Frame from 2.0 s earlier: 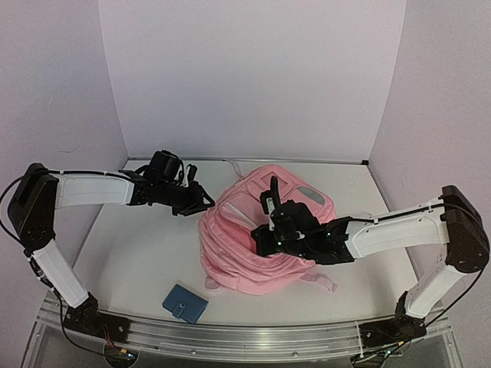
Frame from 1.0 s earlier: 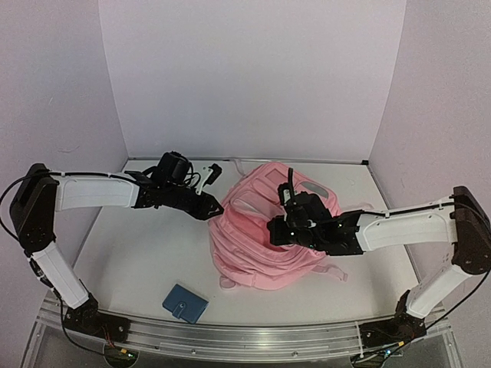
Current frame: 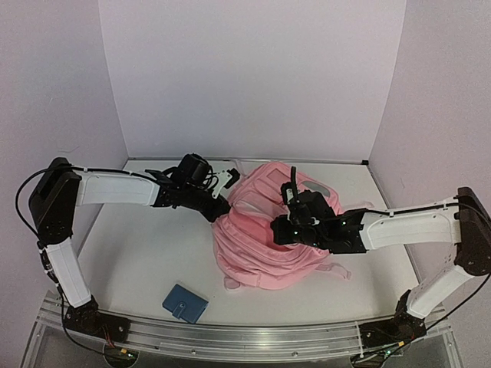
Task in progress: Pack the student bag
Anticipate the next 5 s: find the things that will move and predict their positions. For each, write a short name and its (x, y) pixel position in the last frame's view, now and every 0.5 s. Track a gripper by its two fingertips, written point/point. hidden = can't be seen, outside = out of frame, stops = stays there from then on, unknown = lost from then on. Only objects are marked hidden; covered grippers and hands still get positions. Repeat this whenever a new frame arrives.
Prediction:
pink backpack: (275, 225) (271, 228) (266, 232) (264, 234) (262, 236) (260, 236) (258, 238) (257, 241) stops
left gripper: (230, 208)/(229, 212) (225, 220)/(222, 223) (222, 228)/(219, 231) (218, 235)/(215, 239) (215, 242)/(212, 246) (214, 245)/(212, 248) (219, 252)/(216, 255) (226, 262)/(224, 265) (221, 240)/(211, 245) (214, 219)/(198, 225) (209, 220)/(194, 229)
right gripper: (271, 223)/(272, 228) (273, 226)/(275, 232) (272, 226)/(273, 232) (282, 220)/(286, 229) (291, 216)/(296, 229) (290, 234)/(293, 239) (290, 238)/(292, 242) (291, 236)/(293, 241) (287, 227)/(293, 237) (279, 221)/(290, 235) (236, 261)/(244, 276)

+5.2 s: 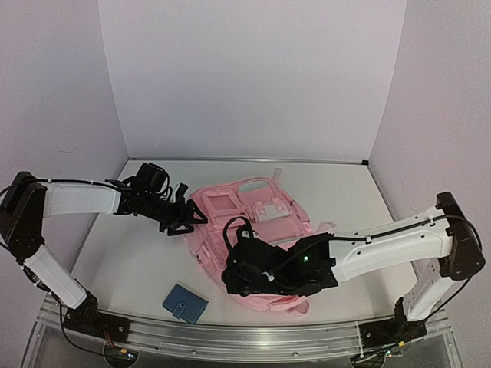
pink backpack: (255, 242) (255, 242) (250, 236) (246, 233) (241, 228) (237, 220) stops
left gripper: (207, 220)/(193, 230) (209, 224)/(206, 227) (207, 218)/(205, 221) (203, 218)/(200, 221) (197, 210)/(193, 215) (192, 195)/(183, 204) (204, 192)/(190, 203) (224, 213)/(209, 225) (224, 218)/(217, 224) (219, 219)/(217, 222) (224, 219)/(222, 222)
right gripper: (222, 274)/(229, 289) (208, 275)/(213, 299) (219, 269)/(222, 290) (246, 251)/(247, 264) (253, 254)/(255, 258) (249, 246)/(251, 251) (238, 247)/(246, 262) (235, 249)/(237, 262) (241, 249)/(241, 259) (257, 243)/(258, 249) (269, 235)/(270, 239)

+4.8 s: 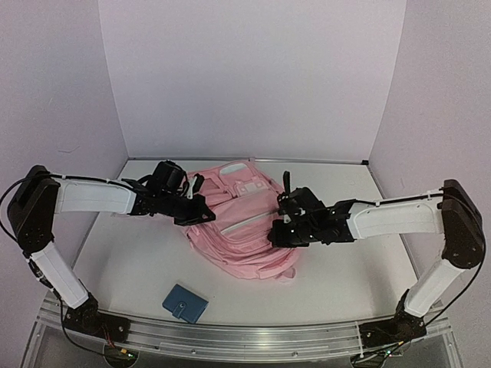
pink backpack: (239, 220) (237, 221) (234, 222) (231, 224) (228, 227) (224, 230) (215, 235) (221, 236) stops
left gripper: (216, 216)/(214, 219) (234, 222)/(231, 225) (253, 228)/(248, 231) (264, 232)/(257, 236) (254, 232)/(246, 239) (243, 231)/(235, 242) (229, 235)/(217, 248) (251, 228)/(241, 234) (267, 237)/(259, 240) (266, 236)/(261, 244) (259, 236)/(255, 247)
right gripper: (269, 235)/(270, 239) (269, 234)/(271, 238) (270, 233)/(271, 236) (269, 231)/(271, 235) (266, 229)/(267, 233) (263, 228)/(264, 231) (255, 228)/(256, 232) (266, 230)/(267, 234) (271, 230)/(272, 233) (272, 232)/(273, 236) (267, 230)/(269, 233)

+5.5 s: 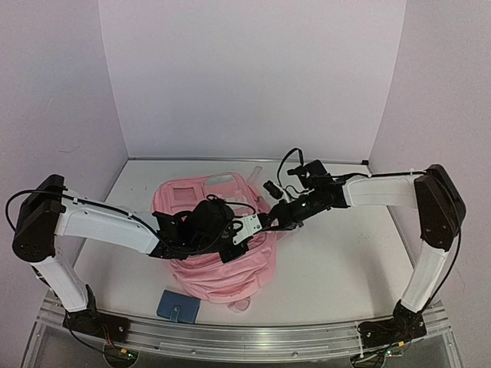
pink backpack: (216, 237) (215, 238) (215, 238) (215, 238) (215, 238) (217, 236) (220, 231) (223, 228) stops
blue wallet: (178, 307) (177, 307) (177, 307) (177, 307) (177, 307) (171, 306) (163, 302) (153, 299) stops
left gripper: (252, 238)/(248, 249) (242, 223)/(233, 226) (183, 196)/(172, 201) (178, 208)/(165, 212) (178, 208)/(173, 211) (179, 202)/(177, 205) (196, 191)/(194, 194) (211, 184)/(209, 187) (218, 183)/(215, 186) (205, 169)/(189, 177) (177, 175)/(155, 187)
right gripper: (262, 226)/(263, 230) (274, 194)/(277, 197) (252, 192)/(256, 196) (239, 196)/(243, 201) (240, 196)/(243, 199) (233, 201)/(235, 205) (237, 202)/(240, 206) (237, 206)/(239, 210) (225, 219)/(228, 223) (208, 240)/(227, 256) (183, 268)/(204, 285)

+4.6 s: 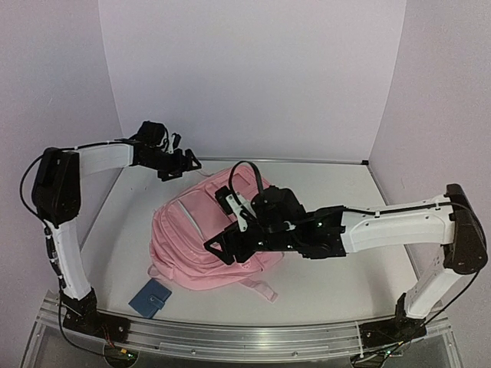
blue wallet: (150, 298) (150, 298) (150, 298) (147, 298) (140, 298) (137, 298) (135, 298) (135, 298) (133, 298) stops
left gripper: (201, 166)/(183, 175) (172, 181)/(150, 195) (161, 200)/(139, 216) (157, 210)/(136, 228) (156, 226)/(137, 243) (154, 241)/(139, 256) (154, 241)/(141, 255) stops
right gripper: (204, 245)/(227, 263) (176, 281)/(196, 296) (162, 296)/(175, 306) (158, 288)/(167, 296) (151, 286)/(159, 294) (146, 286)/(155, 294) (143, 291)/(153, 298) (143, 299)/(152, 306) (141, 301)/(149, 308) (139, 295)/(145, 303) (143, 290)/(147, 296)

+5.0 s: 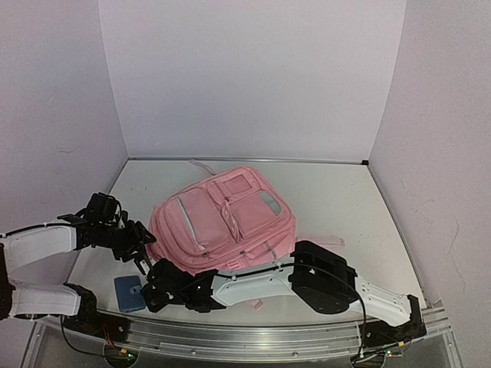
blue wallet: (130, 294) (170, 301) (166, 287) (182, 250) (187, 237) (186, 234) (189, 241) (195, 247) (199, 240) (215, 208) (219, 199)
left gripper: (156, 240)/(143, 253) (162, 239)/(147, 255) (162, 230)/(147, 249) (180, 228)/(167, 246) (184, 225)/(174, 238) (185, 227)/(181, 232) (189, 235)/(187, 238) (195, 240)/(192, 243) (197, 236)/(195, 240) (197, 209)/(194, 218) (201, 201)/(199, 207)
right gripper: (140, 290)/(144, 296) (181, 294)/(184, 298) (180, 283)/(183, 287) (195, 249)/(198, 253) (200, 238)/(203, 241) (191, 234)/(202, 251) (202, 213)/(226, 233) (203, 239)/(237, 248) (205, 231)/(210, 236) (224, 202)/(226, 207) (228, 194)/(230, 198)

